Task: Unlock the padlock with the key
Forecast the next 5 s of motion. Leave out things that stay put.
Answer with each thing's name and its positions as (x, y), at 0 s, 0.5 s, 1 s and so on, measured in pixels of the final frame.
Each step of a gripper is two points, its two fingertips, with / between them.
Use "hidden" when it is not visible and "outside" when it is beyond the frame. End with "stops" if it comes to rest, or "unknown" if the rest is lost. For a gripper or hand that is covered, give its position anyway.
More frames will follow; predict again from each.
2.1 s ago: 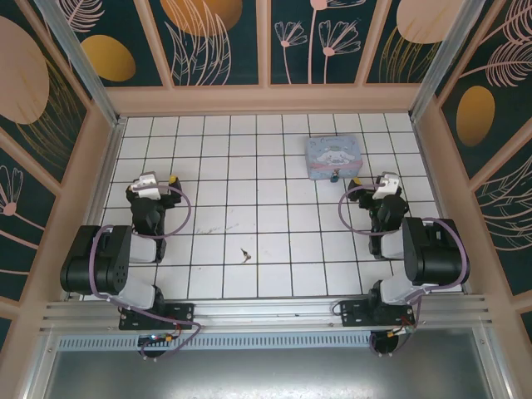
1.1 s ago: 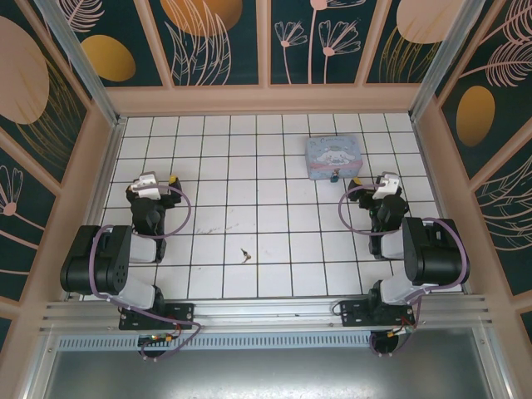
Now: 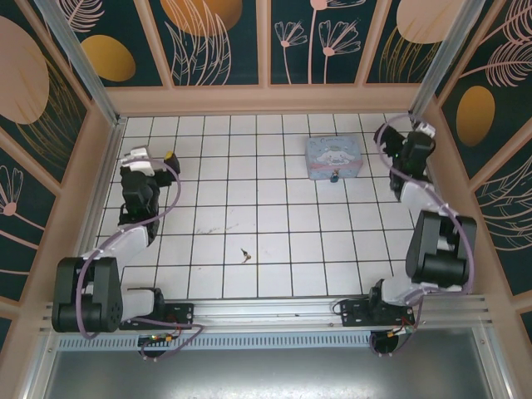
light blue cartoon tin box: (333, 157) (331, 158) (308, 168) (277, 184) (264, 190) (261, 192) (263, 193) stops
small teal padlock: (335, 176) (333, 177) (309, 189) (280, 204) (268, 211) (263, 214) (265, 215) (266, 215) hidden (267, 215) (267, 215)
robot's left gripper: (137, 160)/(168, 154) (149, 140)/(174, 129) (186, 154)/(209, 144) (212, 173)/(233, 165) (227, 186)/(248, 178) (234, 189)/(254, 181) (238, 193)/(259, 185) (222, 183)/(245, 174) (198, 190)/(223, 178) (187, 190)/(212, 176) (187, 190)/(212, 176)
robot's right gripper: (386, 129)/(408, 145) (363, 137)/(377, 152) (325, 148)/(337, 157) (279, 168)/(294, 175) (277, 177)/(293, 185) (274, 189)/(290, 197) (276, 189)/(296, 198) (279, 205)/(299, 209) (246, 243)/(258, 240) (239, 249)/(247, 246) (240, 253)/(248, 249)

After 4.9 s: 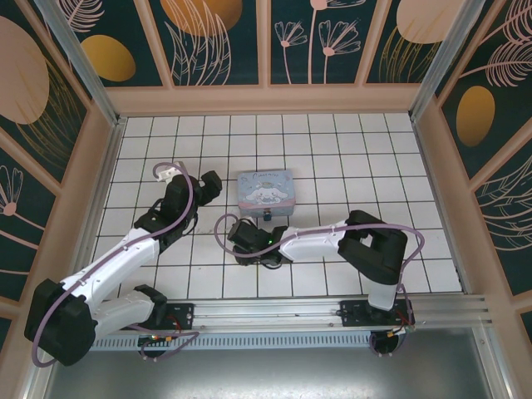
small metal keys on ring: hidden hidden hidden hidden (293, 194) (285, 179) (276, 170) (267, 170) (265, 171) (267, 173) (269, 174)
robot's left gripper: (187, 190)/(212, 176) (187, 191)/(212, 177) (191, 192)/(216, 179) (225, 188)/(242, 175) (243, 190)/(249, 171) (257, 189)/(255, 166) (267, 182)/(258, 159) (269, 179)/(258, 157) (268, 179)/(257, 156) (267, 177)/(256, 157) (265, 178)/(257, 162)
robot's right gripper: (240, 252)/(248, 249) (243, 253)/(247, 251) (250, 251)/(250, 251) (286, 206)/(286, 206) (298, 190)/(298, 190) (291, 177)/(291, 177) (279, 168)/(279, 168) (262, 169)/(262, 169) (269, 169)/(269, 169) (274, 173)/(274, 173) (276, 173)/(276, 173)

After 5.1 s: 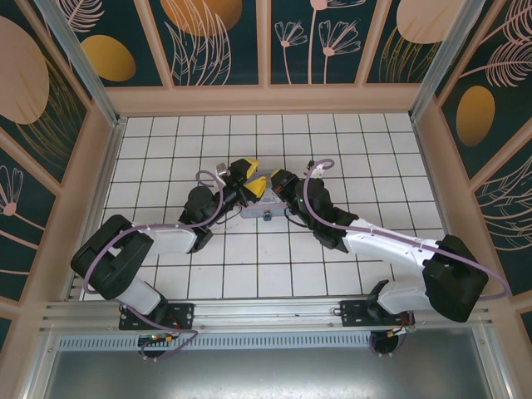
small metal keys on ring: (269, 174) (268, 174) (267, 174) (265, 174) (264, 177) (267, 178) (278, 179) (282, 179) (280, 191) (276, 225) (283, 232)
robot's left gripper: (264, 177)/(258, 162) (263, 176)/(259, 165) (262, 174)/(261, 169) (261, 173)/(261, 173) (260, 175)/(260, 175) (264, 171)/(264, 171) (275, 174)/(275, 174) (278, 171)/(278, 171) (278, 170)/(278, 169) (275, 171)/(275, 171) (258, 181)/(269, 172)
robot's right gripper: (276, 173)/(276, 173) (275, 173)/(275, 173) (275, 173)/(275, 173) (274, 171)/(274, 171) (274, 170)/(277, 174) (306, 175)/(314, 182) (299, 175)/(305, 177) (291, 175)/(295, 177) (285, 177)/(288, 179) (273, 180)/(273, 180) (278, 191)/(286, 195)

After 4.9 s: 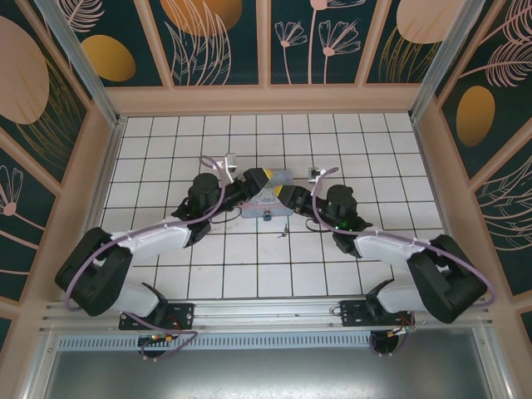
robot's left gripper: (263, 180)/(271, 173) (235, 180)/(251, 169) (214, 185)/(233, 172) (214, 189)/(234, 176) (217, 192)/(238, 180) (219, 200)/(239, 187) (225, 204)/(243, 190) stops
robot's right gripper: (276, 189)/(282, 192) (280, 213)/(295, 219) (280, 222)/(292, 225) (283, 228)/(291, 230) (287, 228)/(287, 229) (285, 233)/(285, 233) (282, 230)/(298, 236) (288, 237)/(301, 242) (280, 234)/(288, 236) (281, 234)/(281, 235) (273, 236)/(273, 237)

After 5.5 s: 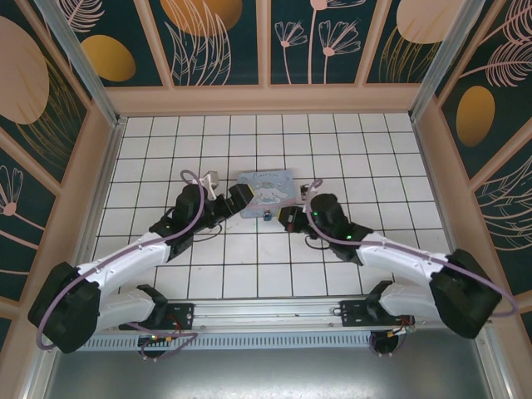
small metal keys on ring: hidden hidden (285, 198) (272, 174) (264, 168) (258, 167) (257, 166) (257, 166) hidden hidden hidden
robot's left gripper: (235, 203)/(252, 191) (254, 196)/(265, 186) (258, 194)/(262, 180) (262, 188)/(256, 170) (261, 178)/(251, 161) (258, 173)/(251, 162) (255, 172)/(251, 166) (254, 170)/(253, 169) (253, 170)/(253, 169) (257, 165)/(257, 165) (246, 168)/(246, 168)
robot's right gripper: (279, 213)/(279, 213) (287, 206)/(287, 206) (289, 194)/(290, 194) (279, 169)/(279, 169) (258, 167)/(258, 167) (257, 166)/(257, 166) (258, 166)/(258, 166) (258, 165)/(258, 165) (257, 165)/(261, 167) (296, 180)/(304, 186) (292, 192)/(301, 197)

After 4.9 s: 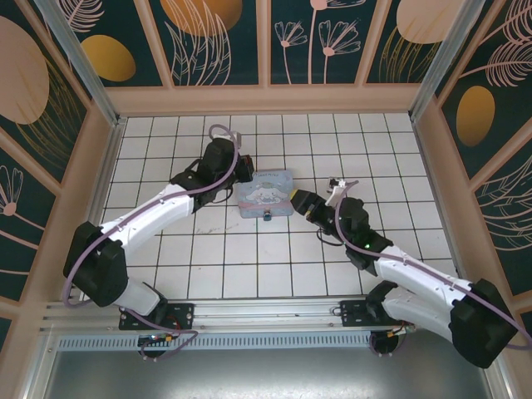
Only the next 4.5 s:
small metal keys on ring: hidden hidden (272, 175) (272, 174) (271, 173) (271, 173) (271, 175) (273, 180) (293, 182) (284, 185)
robot's left gripper: (249, 163)/(250, 163) (254, 167)/(255, 167) (266, 168)/(267, 168) (270, 166)/(270, 166) (270, 165)/(271, 165) (271, 166)/(271, 166) (270, 164)/(271, 164) (249, 166)/(265, 162) (234, 210)/(255, 206) (246, 228)/(267, 229)
robot's right gripper: (293, 192)/(302, 197) (292, 182)/(297, 184) (280, 177)/(283, 178) (277, 172)/(279, 173) (273, 173)/(274, 173) (273, 173)/(273, 173) (273, 172)/(273, 172) (279, 179)/(279, 179) (297, 182)/(297, 182) (288, 183)/(288, 183)

